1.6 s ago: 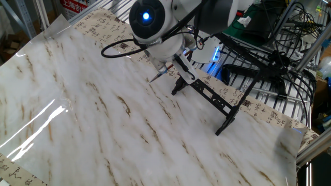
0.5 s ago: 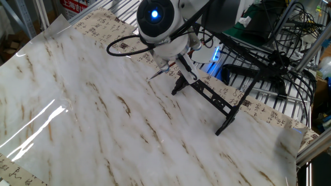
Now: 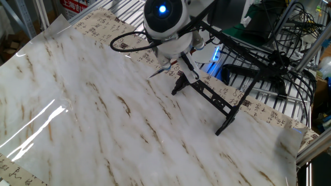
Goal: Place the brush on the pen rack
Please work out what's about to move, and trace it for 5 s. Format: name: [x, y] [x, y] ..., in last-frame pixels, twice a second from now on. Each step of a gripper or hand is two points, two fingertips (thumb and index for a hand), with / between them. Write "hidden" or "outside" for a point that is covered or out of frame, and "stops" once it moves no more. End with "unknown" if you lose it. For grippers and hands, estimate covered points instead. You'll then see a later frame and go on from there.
red-handled calligraphy brush: [179, 61] [179, 63] [180, 65] [182, 65] [183, 64] [184, 64] [183, 65] [179, 68] [175, 69] stops
gripper: [182, 58]/[182, 59] [181, 60]/[181, 60] [181, 60]/[181, 60] [182, 63]/[182, 64] [184, 63]/[185, 63] [184, 63]/[185, 64] [185, 64]/[185, 64] [179, 68]/[180, 68] [177, 68]/[177, 69] stops

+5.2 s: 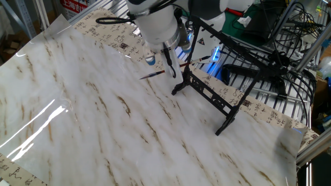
red-handled calligraphy brush: [175, 68] [178, 66] [178, 65] [180, 65] [180, 65] [179, 65] [171, 66] [153, 75] [145, 83] [144, 87] [140, 89]
human hand: outside outside outside outside outside outside [119, 99]/[133, 94] [126, 51]/[142, 25] [123, 45]/[143, 8] [122, 49]/[142, 11] [101, 39]/[124, 10]
gripper: [175, 68]/[175, 69] [178, 67]/[178, 67] [179, 66]/[179, 66] [182, 65]/[182, 65] [181, 65]/[181, 65] [180, 65]/[180, 65] [173, 66]/[173, 66] [158, 72]/[159, 72] [144, 82]/[145, 83] [143, 89]/[143, 90] [144, 88]/[144, 88]

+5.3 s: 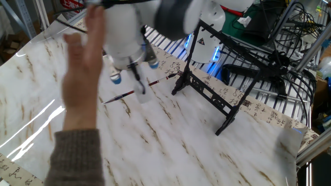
red-handled calligraphy brush: [140, 89] [144, 86] [148, 83] [152, 79] [159, 76] [170, 73] [180, 71] [185, 71] [187, 71] [188, 71] [189, 70]
human hand: [71, 36]/[97, 6] [46, 44]/[71, 12] [37, 95]/[53, 65] outside outside outside outside outside outside outside outside
gripper: [143, 88]/[143, 89] [144, 87]/[144, 87] [151, 83]/[151, 83] [155, 79]/[155, 80] [163, 75]/[163, 76] [167, 74]/[167, 74] [179, 72]/[179, 72] [183, 71]/[183, 71] [187, 71]/[187, 72] [188, 71]/[188, 71] [190, 70]/[190, 70]

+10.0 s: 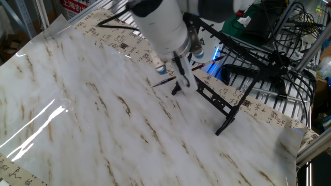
red-handled calligraphy brush: [187, 72] [185, 72] [186, 71] [188, 70] [188, 70] [189, 70] [188, 70] [189, 69] [190, 67] stops
gripper: [189, 72]/[189, 72] [183, 74]/[183, 74] [188, 71]/[188, 72] [190, 70]/[190, 70] [190, 70]/[190, 70] [191, 70]/[191, 70] [190, 70]/[190, 70] [190, 68]/[190, 68] [191, 67]/[191, 68] [192, 67]/[192, 67] [194, 67]/[194, 67]

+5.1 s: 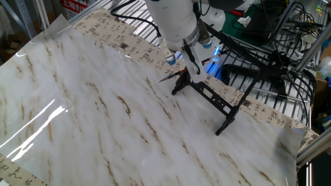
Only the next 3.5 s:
gripper: [194, 66]/[194, 67] [195, 66]/[195, 67] [194, 67]/[195, 67] [195, 66]/[195, 67] [199, 67]/[199, 68] stops

